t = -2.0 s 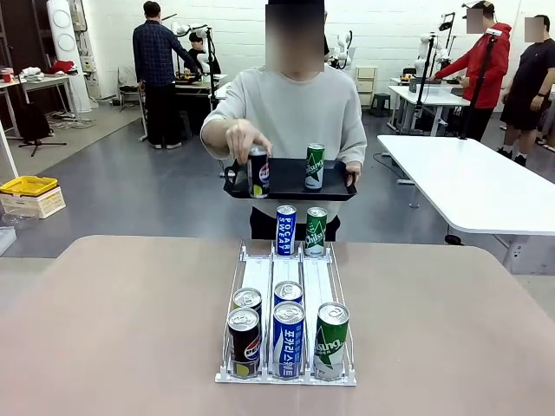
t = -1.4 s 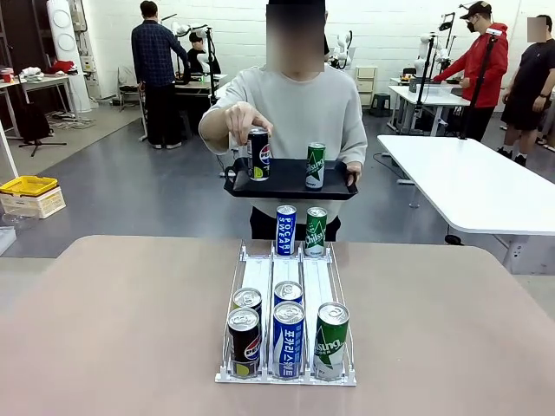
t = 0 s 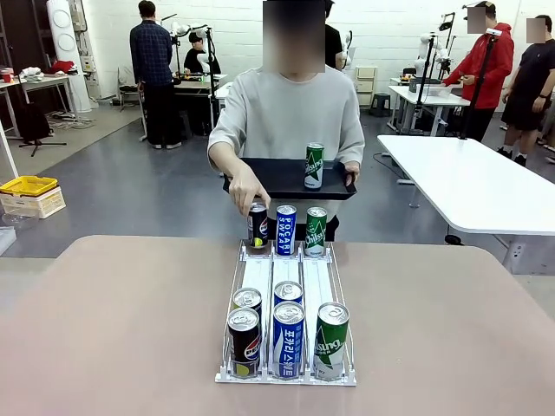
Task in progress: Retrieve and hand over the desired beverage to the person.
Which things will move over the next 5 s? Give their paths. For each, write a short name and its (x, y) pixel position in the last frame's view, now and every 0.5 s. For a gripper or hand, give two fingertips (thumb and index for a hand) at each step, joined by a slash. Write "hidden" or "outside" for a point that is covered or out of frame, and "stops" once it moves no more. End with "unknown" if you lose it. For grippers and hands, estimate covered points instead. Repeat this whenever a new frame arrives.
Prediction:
green Chilsung cider can: (314, 166) (313, 166) (312, 166) (311, 165) (310, 165) (312, 163) (315, 160) stops
hand on the left: (268, 206)/(246, 214) (253, 186)/(234, 199) (242, 175)/(227, 191) (235, 170)/(224, 186) (227, 165)/(221, 181) (226, 161)/(222, 178) (229, 159)/(224, 176) (233, 153)/(228, 172) (235, 150)/(231, 169) stops
hand on the right: (349, 167)/(348, 184) (347, 167)/(346, 184) (346, 167)/(345, 183) (345, 166)/(344, 183) (343, 166)/(343, 182) (345, 165)/(345, 181) (349, 163)/(349, 179) (352, 159)/(350, 176) stops
robot's left gripper: outside outside outside (75, 193)/(54, 190) (198, 235)/(149, 236) (208, 253)/(156, 253) (207, 251)/(156, 252) (219, 263)/(167, 263) (245, 297)/(191, 297) (260, 309)/(208, 305) (261, 313)/(211, 308)

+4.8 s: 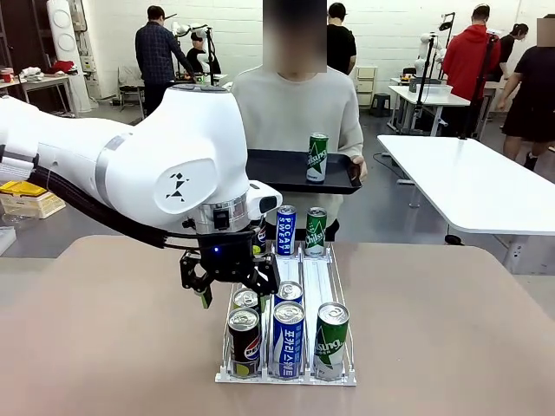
black Pepsi can: (245, 342) (245, 342) (245, 342) (245, 342) (245, 342) (245, 342) (245, 342) (245, 342) (240, 341) (235, 302) (230, 262)
black Pepsi can: (248, 320) (248, 320) (248, 320) (248, 320) (248, 320) (248, 320) (248, 320) (248, 320) (248, 320) (247, 327) (246, 335)
robot's left gripper: (260, 309)/(210, 305) (261, 315)/(211, 310) (260, 319)/(211, 315) (264, 329)/(214, 324) (262, 328)/(212, 323) (259, 325)/(209, 321) (260, 323)/(210, 320) (254, 330)/(216, 328) (250, 332)/(226, 332) (245, 333)/(232, 333) (255, 307)/(223, 307)

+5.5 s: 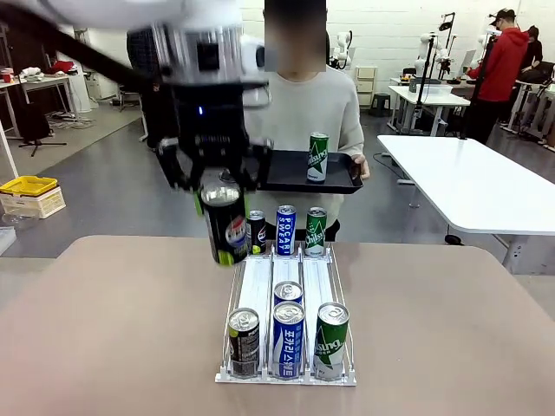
black Pepsi can: (225, 223) (219, 197) (214, 172) (213, 167) (212, 167) (213, 168) (220, 161) (228, 164) (235, 180) (236, 186) (236, 190)
green Chilsung cider can: (317, 158) (319, 159) (321, 159) (328, 185) (321, 187) stops
black serving tray: (295, 171) (294, 174) (293, 177) (291, 204) (285, 207) stops
hand on the left: (237, 155)/(232, 173) (229, 157)/(226, 176) (222, 160)/(219, 179) (204, 180)/(202, 201) (197, 185)/(202, 209) stops
hand on the right: (357, 159)/(359, 178) (360, 160)/(362, 180) (364, 161)/(365, 182) (369, 181)/(374, 209) (364, 184)/(369, 211) (362, 184)/(366, 211) (364, 185)/(368, 213) stops
robot's left gripper: (243, 212)/(205, 211) (229, 157)/(194, 155) (228, 155)/(194, 153) (230, 156)/(196, 154) (230, 156)/(196, 154) (230, 156)/(196, 154) (232, 147)/(202, 147) (241, 152)/(215, 154) (247, 169)/(222, 170) (249, 178)/(224, 177) (250, 181)/(224, 179)

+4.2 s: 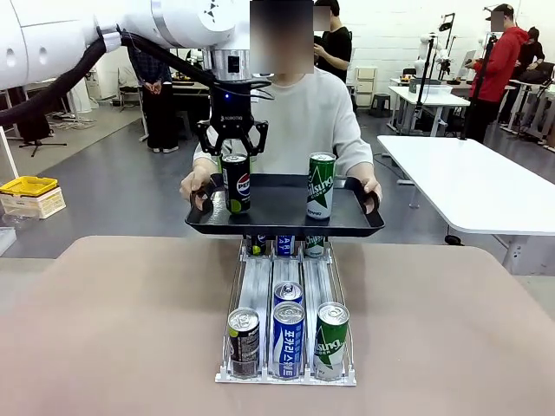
black Pepsi can: (236, 184) (236, 187) (237, 191) (237, 192) (240, 184) (246, 173) (277, 160) (334, 157) (391, 156) (430, 157) (457, 163)
green Chilsung cider can: (321, 185) (321, 187) (321, 188) (321, 188) (322, 181) (325, 169) (346, 153) (385, 144) (415, 140) (432, 139) (445, 144)
black serving tray: (284, 205) (285, 206) (285, 207) (285, 207) (287, 200) (292, 188) (316, 172) (357, 167) (393, 162) (416, 160) (438, 165)
hand on the left: (196, 184)/(201, 207) (197, 185)/(202, 208) (198, 186)/(203, 210) (199, 185)/(203, 209) (202, 180)/(206, 203) (207, 172)/(212, 192) (237, 162)/(238, 180) (293, 163)/(301, 180) (359, 166)/(368, 179) (412, 170)/(413, 180) (450, 179)/(443, 188)
hand on the right: (367, 185)/(369, 211) (366, 186)/(369, 212) (366, 187)/(369, 213) (366, 186)/(368, 211) (367, 180)/(368, 204) (367, 169)/(368, 191) (373, 151)/(381, 170) (391, 143)/(400, 156) (396, 135)/(408, 142) (403, 136)/(417, 138) (412, 143)/(425, 145)
robot's left gripper: (249, 173)/(224, 172) (249, 180)/(224, 179) (254, 178)/(219, 176) (257, 177)/(217, 174) (257, 177)/(216, 174) (251, 148)/(205, 145) (221, 160)/(174, 154) (195, 196)/(150, 186) (194, 198)/(150, 188) (195, 198)/(150, 188) (190, 197)/(148, 188)

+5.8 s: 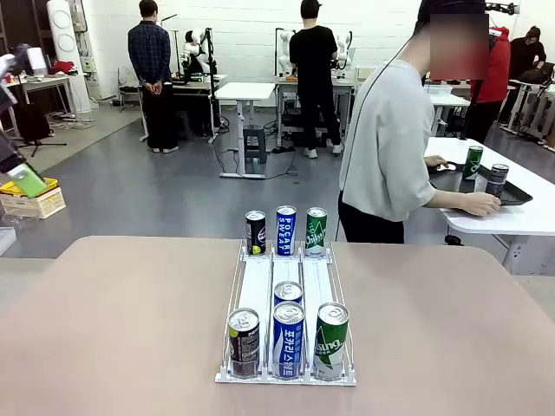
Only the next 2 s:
robot's left gripper: (39, 193)/(41, 187) (25, 179)/(24, 174) (32, 165)/(31, 166) stops

